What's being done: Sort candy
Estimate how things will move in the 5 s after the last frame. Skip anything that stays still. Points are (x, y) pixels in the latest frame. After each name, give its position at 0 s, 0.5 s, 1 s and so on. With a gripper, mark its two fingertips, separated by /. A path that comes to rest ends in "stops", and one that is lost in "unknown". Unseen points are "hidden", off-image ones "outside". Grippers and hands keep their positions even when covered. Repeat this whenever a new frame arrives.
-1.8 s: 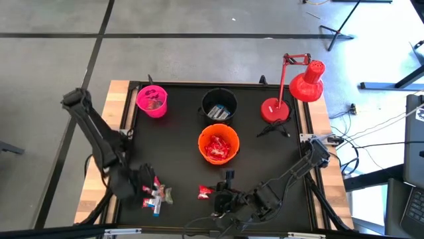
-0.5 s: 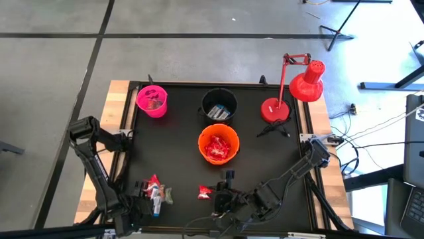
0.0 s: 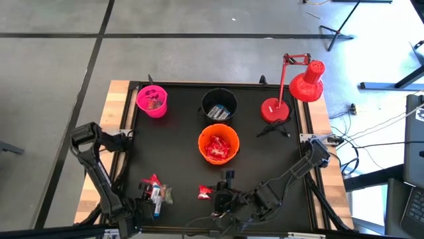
blue and white candy bar: (155, 193) (156, 191) (156, 191) (156, 191) (156, 191) (156, 191) (157, 190) (157, 190) (158, 189) (159, 188) (161, 186)
left gripper: (146, 188)/(153, 201) (148, 189)/(154, 200) (147, 190)/(153, 202) (146, 192)/(153, 204) (148, 195)/(157, 203) (151, 195)/(161, 201) (154, 195)/(163, 201) (157, 196)/(163, 201) stops

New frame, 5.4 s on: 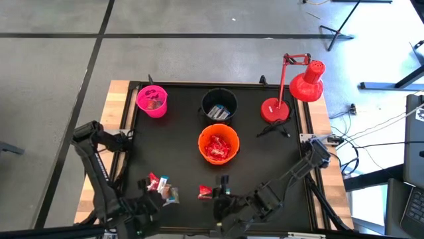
blue and white candy bar: hidden hidden hidden (186, 207) (189, 215) (189, 215) (191, 215) (192, 213) (192, 211) (191, 206) (191, 205)
left gripper: (158, 197)/(162, 200) (165, 197)/(168, 200) (173, 197)/(173, 200) (178, 197)/(178, 203) (178, 198)/(182, 208) (181, 202)/(186, 212) (187, 206)/(191, 215) (191, 205)/(192, 214) (192, 203)/(192, 212) (191, 200)/(190, 209) (191, 198)/(190, 209)

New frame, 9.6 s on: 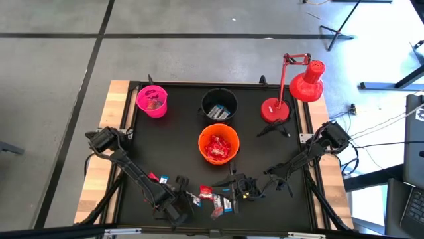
left gripper: (192, 195)/(190, 204) (188, 194)/(185, 203) (184, 192)/(180, 203) (182, 192)/(178, 203) (182, 192)/(178, 203) (182, 193)/(178, 204) (179, 184)/(176, 195) (182, 178)/(179, 189) (182, 175)/(178, 188) (180, 174)/(175, 186) (177, 172)/(173, 185)
right gripper: (211, 186)/(212, 193) (211, 186)/(212, 193) (211, 186)/(212, 193) (212, 187)/(212, 194) (213, 189)/(212, 197) (213, 191)/(213, 199) (207, 194)/(205, 203) (200, 196)/(199, 206) (199, 195)/(197, 205) stops

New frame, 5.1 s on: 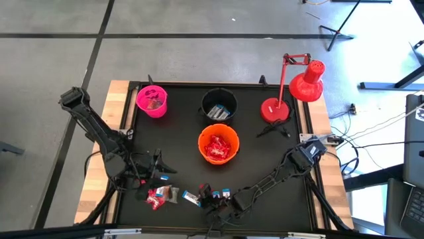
blue and white candy bar: (191, 199) (193, 199) (195, 200) (204, 177) (215, 144) (214, 122) (213, 105) (214, 112) stops
left gripper: (177, 172)/(172, 185) (177, 172)/(172, 185) (177, 172)/(172, 185) (177, 173)/(172, 185) (177, 173)/(172, 185) (177, 173)/(172, 185) (177, 172)/(172, 184) (177, 171)/(172, 183) (177, 170)/(172, 182) (177, 165)/(175, 176) (178, 159)/(177, 170)
right gripper: (198, 197)/(196, 203) (199, 198)/(197, 203) (200, 199)/(198, 204) (209, 180)/(207, 184) (219, 147)/(217, 150) (219, 121)/(217, 125) (218, 100)/(218, 106) (219, 101)/(218, 111) (226, 120)/(225, 132) (236, 190)/(238, 200) (219, 202)/(221, 213)

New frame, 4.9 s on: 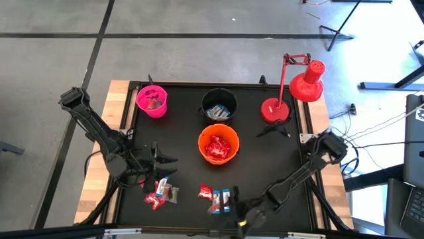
pink candy in clear wrapper: (214, 208) (213, 206) (215, 204) (211, 210) (203, 202) (196, 193) (188, 185) (187, 184) (182, 172) (173, 147) (161, 119)
left gripper: (178, 159)/(177, 170) (178, 159)/(177, 170) (178, 159)/(177, 170) (180, 164)/(180, 175) (183, 169)/(182, 180) (186, 173)/(184, 185) (189, 178)/(185, 191) (187, 180)/(185, 187) (181, 170)/(180, 174) (170, 146)/(171, 149) (159, 118)/(160, 121)
right gripper: (221, 202)/(223, 214) (214, 200)/(214, 212) (217, 202)/(217, 207) (215, 206)/(215, 210) (208, 199)/(208, 203) (200, 191)/(201, 195) (193, 184)/(193, 188) (192, 182)/(192, 188) (197, 178)/(198, 189) (204, 175)/(204, 189) (210, 175)/(208, 189)

